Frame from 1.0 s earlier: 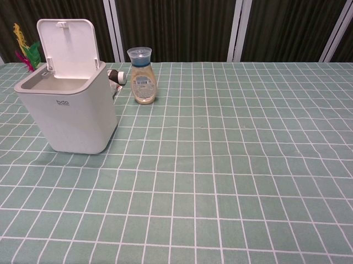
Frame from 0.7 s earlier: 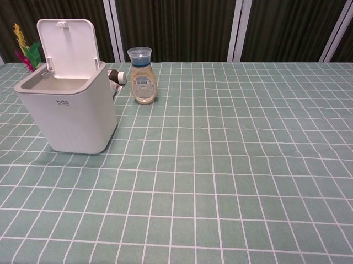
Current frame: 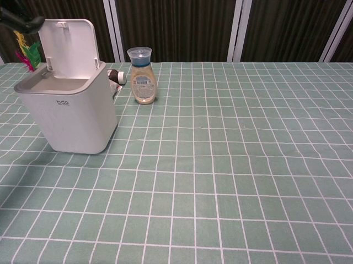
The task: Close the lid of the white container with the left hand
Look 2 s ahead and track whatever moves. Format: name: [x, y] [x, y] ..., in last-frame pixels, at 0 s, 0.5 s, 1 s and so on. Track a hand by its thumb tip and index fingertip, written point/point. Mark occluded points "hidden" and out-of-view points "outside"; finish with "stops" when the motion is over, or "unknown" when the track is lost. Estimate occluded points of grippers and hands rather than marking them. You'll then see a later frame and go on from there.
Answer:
white container lid: [69, 48] [67, 49] [60, 62] [62, 76] [64, 75]
left black robot hand: [43, 19]/[37, 0] [60, 41]/[68, 17] [33, 62]/[55, 50] [15, 95]/[45, 86] outside

